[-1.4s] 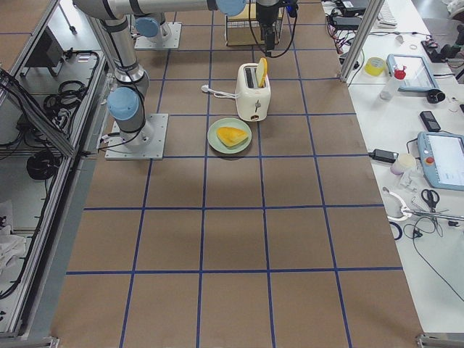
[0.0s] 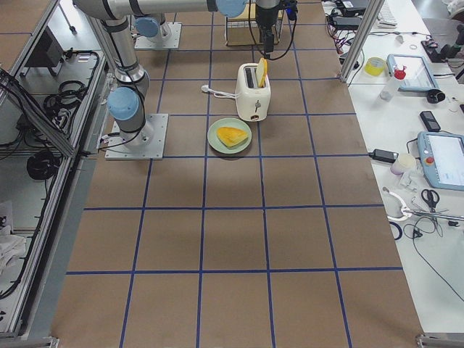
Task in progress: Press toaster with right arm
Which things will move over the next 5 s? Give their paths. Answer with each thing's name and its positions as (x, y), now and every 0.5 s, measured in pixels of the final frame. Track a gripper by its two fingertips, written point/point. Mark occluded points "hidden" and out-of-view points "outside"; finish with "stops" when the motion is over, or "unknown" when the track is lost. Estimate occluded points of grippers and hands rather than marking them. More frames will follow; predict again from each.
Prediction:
robot's right gripper: (263, 44)/(267, 58) (260, 46)/(265, 61) (264, 54)/(269, 69) (264, 68)/(266, 73) (262, 80)/(262, 80) (265, 87)/(265, 87) (267, 92)/(267, 92) (266, 93)/(266, 94) (263, 96)/(263, 96) (260, 104)/(260, 104) (256, 106)/(256, 106)

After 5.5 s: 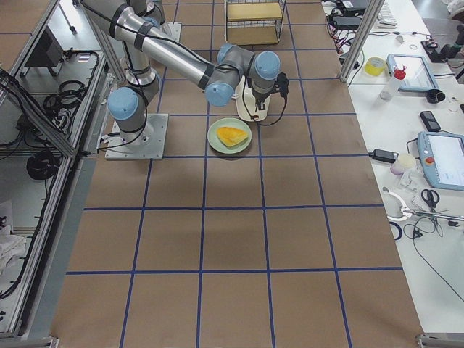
robot's right gripper: (258, 103)/(258, 103) (261, 102)/(261, 102) (262, 106)/(262, 106) (260, 107)/(260, 108) (260, 109)/(260, 109) (260, 110)/(260, 110) (260, 102)/(260, 102) (255, 82)/(255, 82) (250, 67)/(250, 67) (250, 55)/(250, 55) (253, 54)/(252, 57)

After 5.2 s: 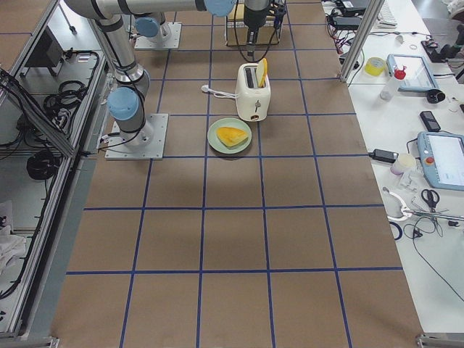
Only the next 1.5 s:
robot's right gripper: (254, 53)/(253, 61) (257, 46)/(257, 60) (257, 42)/(258, 56) (257, 41)/(258, 56)

